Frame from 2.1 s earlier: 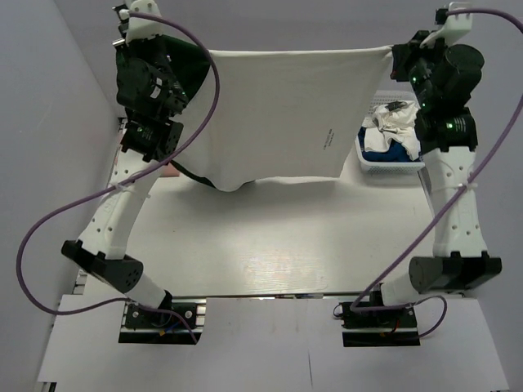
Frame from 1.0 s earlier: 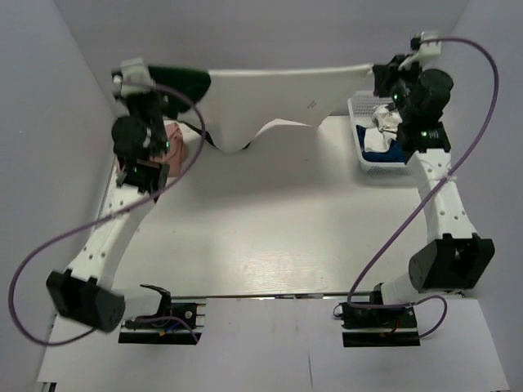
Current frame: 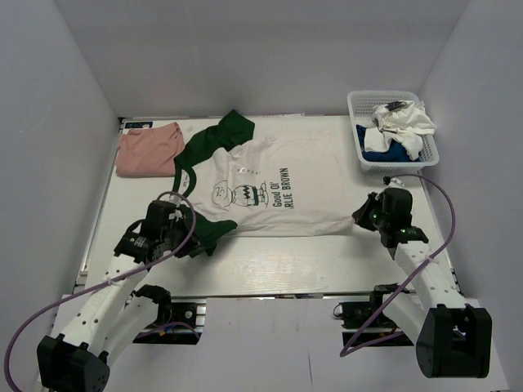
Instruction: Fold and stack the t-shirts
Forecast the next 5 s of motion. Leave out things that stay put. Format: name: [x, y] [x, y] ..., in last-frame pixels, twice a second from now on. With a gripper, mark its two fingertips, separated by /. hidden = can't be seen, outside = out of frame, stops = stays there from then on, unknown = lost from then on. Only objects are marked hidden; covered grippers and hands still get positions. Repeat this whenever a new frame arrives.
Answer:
white t-shirt with green sleeves: [263, 184] [264, 197] [266, 207] [266, 207] [266, 207] [266, 205] [266, 197] [266, 196] stops
robot's left gripper: [205, 246]/[205, 246] [203, 266]/[203, 266] [195, 290]/[219, 278] [203, 196]/[228, 187] [221, 140]/[244, 136] [231, 139]/[251, 137] [245, 125]/[263, 121] [210, 88]/[235, 85] [208, 152]/[229, 148] [194, 160]/[215, 153] [201, 143]/[222, 137]
robot's right gripper: [355, 213]/[355, 213] [370, 229]/[370, 229] [365, 230]/[388, 246] [358, 180]/[382, 193] [313, 170]/[336, 175] [320, 179]/[343, 183] [321, 182]/[345, 185] [314, 159]/[338, 162] [313, 171]/[335, 173] [322, 169]/[344, 172] [311, 158]/[332, 156]

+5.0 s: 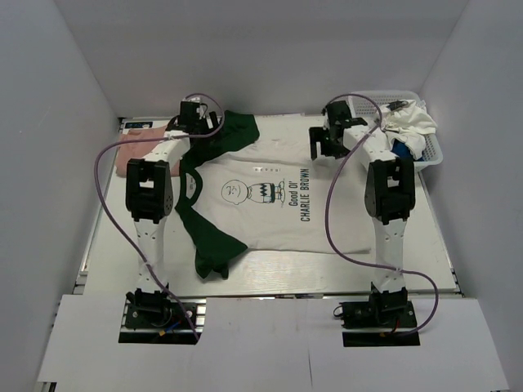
robot's left gripper: [200, 144]/[221, 139] [195, 145]/[219, 139] [237, 266]/[262, 267] [211, 286]/[240, 287] [211, 272]/[235, 270] [229, 263]/[229, 263] [243, 239]/[248, 240] [223, 184]/[250, 183] [229, 219]/[251, 217] [237, 224]/[244, 223] [239, 218]/[239, 218]
robot's right gripper: [313, 159]/[334, 158] [287, 172]/[310, 164] [308, 205]/[333, 201] [317, 206]/[343, 202] [320, 206]/[346, 202] [321, 205]/[347, 202] [322, 214]/[348, 210] [314, 217]/[338, 212] [271, 223]/[291, 218] [252, 220]/[266, 221] [254, 220]/[254, 220]

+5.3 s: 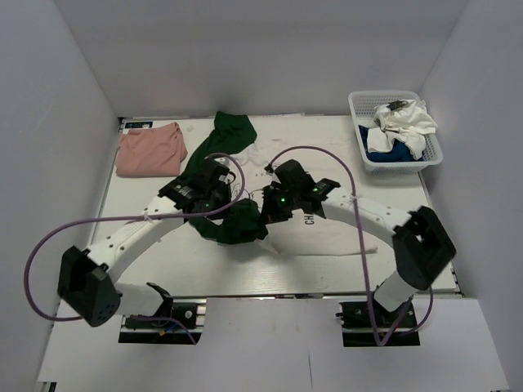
white t-shirt with green sleeves: [275, 190] [274, 197] [272, 202] [272, 202] [272, 200] [271, 197] [269, 189] stops
robot's left gripper: [234, 215]/[234, 215] [214, 283]/[216, 282] [199, 260]/[227, 255] [209, 201]/[233, 196] [205, 181]/[228, 177] [203, 169]/[225, 165] [204, 154]/[226, 150] [200, 151]/[223, 146] [202, 227]/[222, 218] [208, 237]/[228, 226] [196, 258]/[215, 242]
robot's right gripper: [258, 223]/[258, 223] [279, 285]/[286, 281] [282, 261]/[303, 251] [305, 208]/[329, 209] [312, 175]/[336, 176] [311, 167]/[332, 167] [310, 155]/[331, 154] [279, 137]/[301, 131] [233, 183]/[252, 175] [226, 195]/[245, 189] [224, 192]/[244, 188]

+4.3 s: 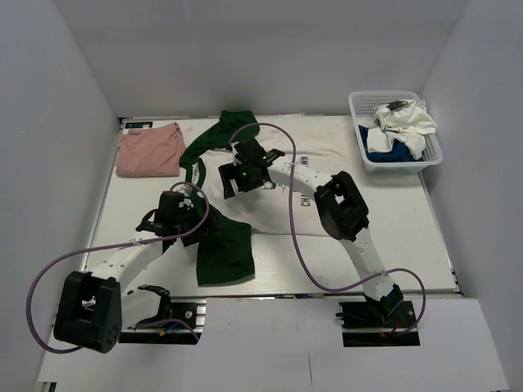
robot's left gripper: [206, 237]/[226, 226] [199, 248]/[219, 234] [192, 266]/[213, 249] [192, 265]/[212, 252] [197, 274]/[206, 270] [201, 282]/[201, 282] [206, 293]/[207, 292] [195, 281]/[216, 273] [207, 198]/[232, 190] [209, 202]/[233, 197] [200, 194]/[224, 190]
robot's right gripper: [226, 196]/[245, 190] [225, 193]/[244, 189] [225, 192]/[244, 188] [225, 192]/[244, 188] [227, 193]/[246, 188] [229, 194]/[249, 189] [232, 191]/[252, 188] [234, 190]/[254, 186] [242, 185]/[261, 179] [296, 208]/[319, 206] [326, 202]/[349, 204]

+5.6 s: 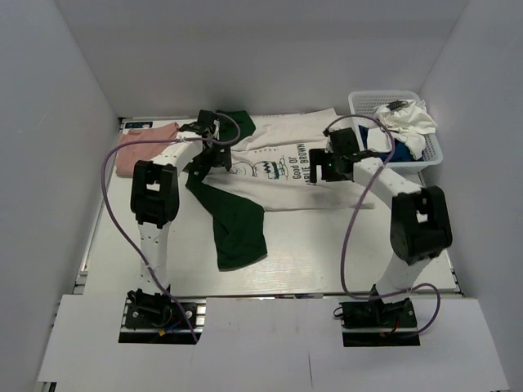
white t-shirt with green sleeves: [274, 170] [275, 170] [275, 171] [275, 175] [275, 178] [274, 178] [273, 178] stops
robot's left gripper: [205, 172]/[228, 170] [229, 163]/[251, 162] [233, 175]/[255, 175] [232, 175]/[253, 176] [230, 174]/[251, 176] [224, 156]/[248, 157] [217, 206]/[239, 203] [205, 215]/[229, 211] [204, 200]/[229, 196] [204, 270]/[228, 263] [208, 295]/[233, 287]
robot's right gripper: [310, 179]/[333, 177] [250, 234]/[267, 221] [263, 246]/[263, 246] [260, 254]/[261, 254] [270, 263]/[288, 252] [286, 218]/[310, 214] [320, 205]/[343, 208] [323, 201]/[345, 205] [322, 192]/[345, 197] [362, 202]/[383, 218] [365, 211]/[385, 228]

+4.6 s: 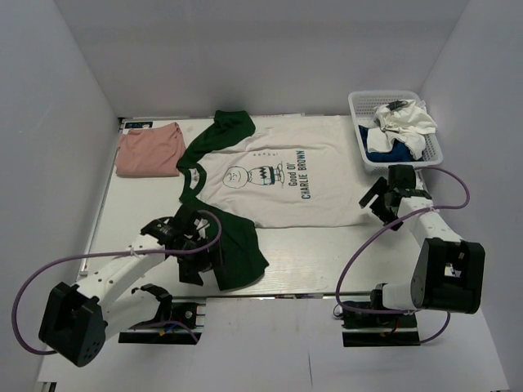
white t-shirt with green sleeves: [270, 180] [270, 180] [270, 180] [270, 186] [272, 194] [273, 188] [273, 179] [272, 173] stops
robot's left gripper: [204, 283]/[229, 274] [209, 294]/[234, 288] [230, 281]/[232, 281] [228, 286]/[229, 286] [223, 296]/[223, 296] [248, 233]/[248, 233] [222, 188]/[223, 188] [224, 154]/[224, 154] [222, 156]/[226, 156] [204, 149]/[228, 146] [214, 196]/[237, 191]
robot's right gripper: [364, 207]/[384, 223] [365, 211]/[384, 228] [359, 219]/[373, 230] [362, 224]/[362, 224] [368, 244]/[368, 244] [370, 222]/[370, 222] [369, 202]/[369, 202] [366, 191]/[366, 191] [367, 189]/[367, 189] [356, 167]/[378, 178] [330, 189]/[352, 196]

